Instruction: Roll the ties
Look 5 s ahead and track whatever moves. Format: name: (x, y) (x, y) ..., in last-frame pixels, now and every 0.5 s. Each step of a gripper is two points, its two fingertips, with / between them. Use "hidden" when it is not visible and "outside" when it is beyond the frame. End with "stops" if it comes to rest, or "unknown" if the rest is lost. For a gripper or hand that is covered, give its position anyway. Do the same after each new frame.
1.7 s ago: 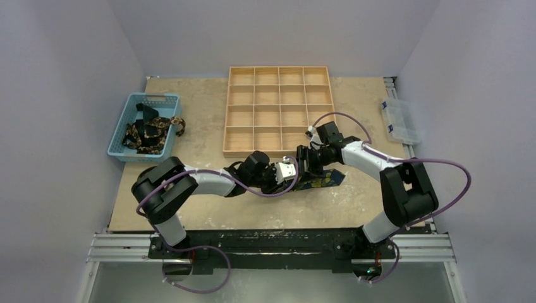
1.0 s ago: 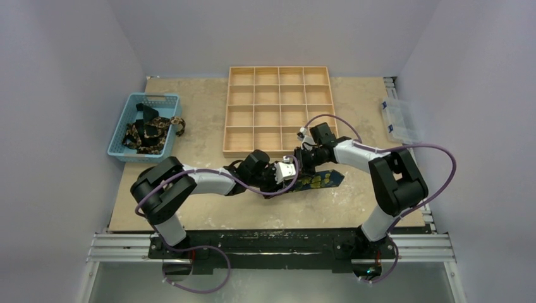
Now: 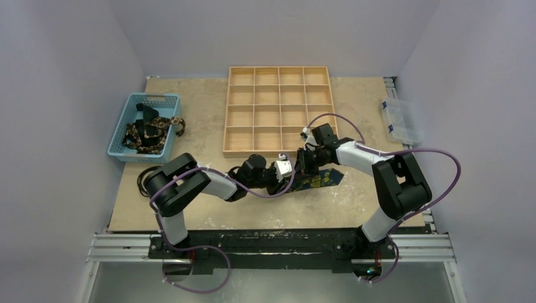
dark blue floral tie: (315, 180) (312, 182) (310, 182) (308, 183) (307, 184) (307, 184) (305, 183) (302, 183) (302, 184) stops
robot's left gripper: (289, 181)/(291, 188) (284, 182)/(287, 190) (281, 183)/(283, 191) (280, 183)/(281, 191) (279, 183)/(281, 191) (276, 181)/(280, 194) (280, 181)/(283, 190) (274, 182)/(276, 191) (275, 183)/(277, 191) (273, 180)/(277, 193) (281, 184)/(284, 192)
robot's right gripper: (292, 180)/(293, 181) (288, 183)/(297, 185) (283, 180)/(292, 182) (283, 183)/(285, 183) (284, 183)/(285, 183) (289, 183)/(290, 183) (290, 181)/(291, 181) (283, 173)/(292, 175) (279, 177)/(285, 179) (284, 181)/(285, 181) (289, 184)/(290, 184)

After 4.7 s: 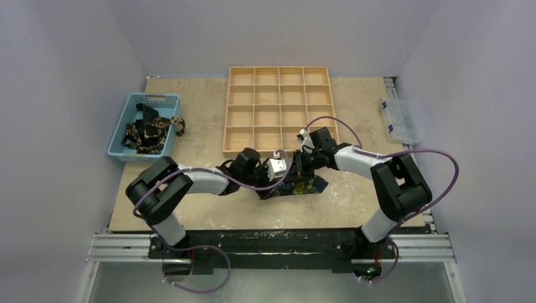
robot's right gripper: (286, 182)/(287, 182) (289, 183)/(290, 183) (299, 174)/(301, 175) (300, 186)/(303, 187) (298, 185)/(301, 186) (290, 174)/(301, 177) (283, 179)/(290, 182) (286, 184)/(287, 184) (288, 185)/(289, 185) (291, 185)/(293, 185) (288, 178)/(299, 181)

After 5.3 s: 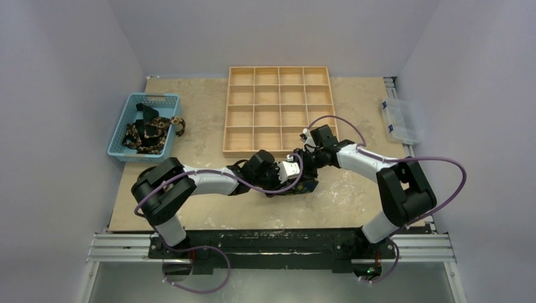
robot's left gripper: (282, 183)/(284, 191) (281, 182)/(285, 194) (284, 181)/(288, 192) (289, 183)/(291, 190) (283, 182)/(286, 190) (281, 182)/(286, 194) (273, 159)/(285, 181) (280, 178)/(284, 196) (288, 184)/(289, 193) stops
robot's right gripper: (286, 181)/(291, 182) (289, 184)/(290, 184) (293, 184)/(294, 185) (294, 184)/(295, 184) (289, 180)/(299, 183) (289, 185)/(290, 186) (290, 190)/(291, 190) (291, 191)/(293, 191) (292, 191)/(293, 191) (292, 190)/(293, 190) (288, 178)/(305, 182)

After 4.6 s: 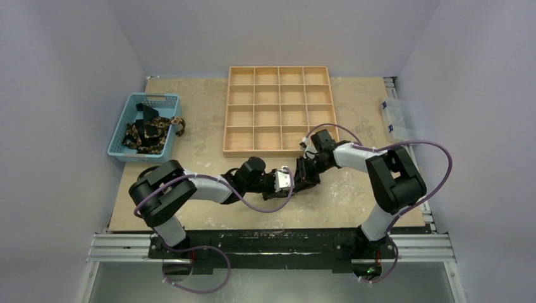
robot's right gripper: (291, 190)/(295, 191) (287, 178)/(305, 183) (284, 179)/(299, 184) (291, 171)/(302, 175) (304, 177)/(306, 177) (298, 178)/(299, 178) (297, 181)/(298, 181) (296, 180)/(299, 181) (290, 170)/(306, 178) (289, 173)/(303, 180) (288, 170)/(302, 176)

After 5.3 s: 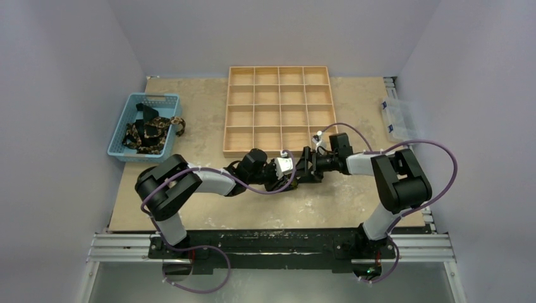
dark blue floral tie: (290, 182) (290, 182) (289, 180) (287, 177) (287, 148) (291, 133) (292, 136) stops
robot's left gripper: (285, 179)/(288, 185) (286, 179)/(288, 186) (285, 179)/(287, 186) (276, 173)/(283, 189) (265, 146)/(279, 165) (257, 142)/(274, 159) (257, 143)/(274, 160) (259, 143)/(275, 158) (282, 126)/(286, 128) (290, 141)/(293, 142) (294, 133)/(297, 134)
robot's right gripper: (288, 176)/(297, 181) (286, 176)/(296, 183) (290, 178)/(290, 179) (291, 177)/(292, 177) (292, 151)/(293, 152) (300, 132)/(301, 132) (297, 138)/(299, 137) (297, 138)/(298, 137) (297, 140)/(300, 139) (298, 142)/(300, 141) (300, 145)/(302, 144)

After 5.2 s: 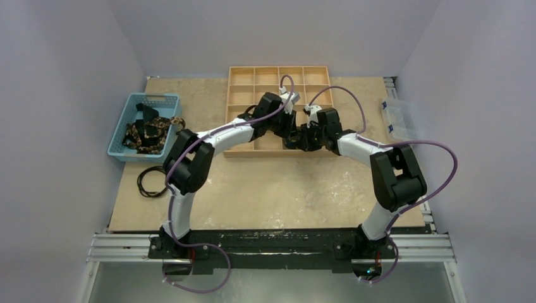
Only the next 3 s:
robot's left gripper: (296, 133)/(299, 135) (292, 142)/(295, 143) (292, 142)/(296, 143) (280, 126)/(287, 128) (272, 127)/(279, 129) (265, 125)/(279, 129) (235, 114)/(256, 116)
robot's right gripper: (300, 146)/(303, 145) (298, 146)/(306, 145) (300, 137)/(311, 135) (301, 118)/(306, 118) (299, 124)/(300, 123) (300, 131)/(303, 130) (298, 111)/(318, 111)

